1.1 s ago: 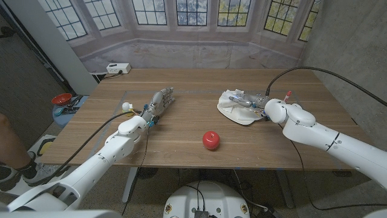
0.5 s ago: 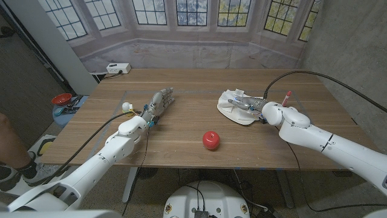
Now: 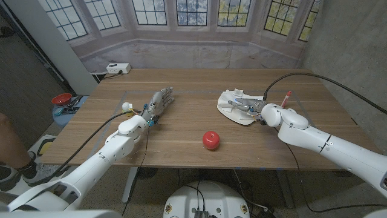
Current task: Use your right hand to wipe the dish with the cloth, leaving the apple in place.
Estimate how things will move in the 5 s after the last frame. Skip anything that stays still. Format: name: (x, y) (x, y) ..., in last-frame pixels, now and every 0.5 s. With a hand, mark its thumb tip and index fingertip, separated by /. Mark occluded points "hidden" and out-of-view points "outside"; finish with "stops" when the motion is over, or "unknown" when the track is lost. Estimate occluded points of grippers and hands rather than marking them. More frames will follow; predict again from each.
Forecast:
white cloth: (238, 105) (238, 105) (239, 105) (236, 105) (232, 106) (230, 107) (228, 107) (228, 107) (231, 107) (235, 106) (241, 105)
right robot hand: (228, 102)/(235, 99) (229, 102)/(236, 99) (229, 102)/(236, 99) (226, 103)/(233, 100) (221, 103)/(227, 100) (216, 104)/(223, 101) (213, 105)/(219, 102) (213, 106)/(220, 103) (216, 107)/(223, 104) (220, 106)/(227, 103) (225, 104)/(232, 102)

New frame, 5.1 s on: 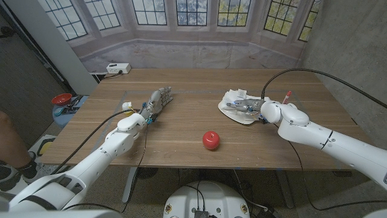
white cloth: (242, 105) (246, 104) (244, 104) (242, 104) (238, 105) (233, 106) (229, 107) stops
left robot hand: (164, 90)/(171, 87) (164, 90)/(171, 87) (164, 90)/(171, 88) (164, 90)/(170, 88) (163, 90)/(170, 88) (163, 90)/(170, 88) (163, 90)/(170, 88) (162, 90)/(169, 87) (161, 90)/(168, 87) (158, 88)/(166, 86) (156, 87)/(164, 85)
right robot hand: (226, 104)/(233, 102) (232, 103)/(239, 101) (229, 102)/(236, 100) (226, 102)/(234, 100) (221, 102)/(228, 100) (216, 102)/(223, 100) (212, 102)/(219, 100) (210, 102)/(217, 100) (209, 100)/(215, 98) (208, 95)/(214, 93) (207, 90)/(213, 88)

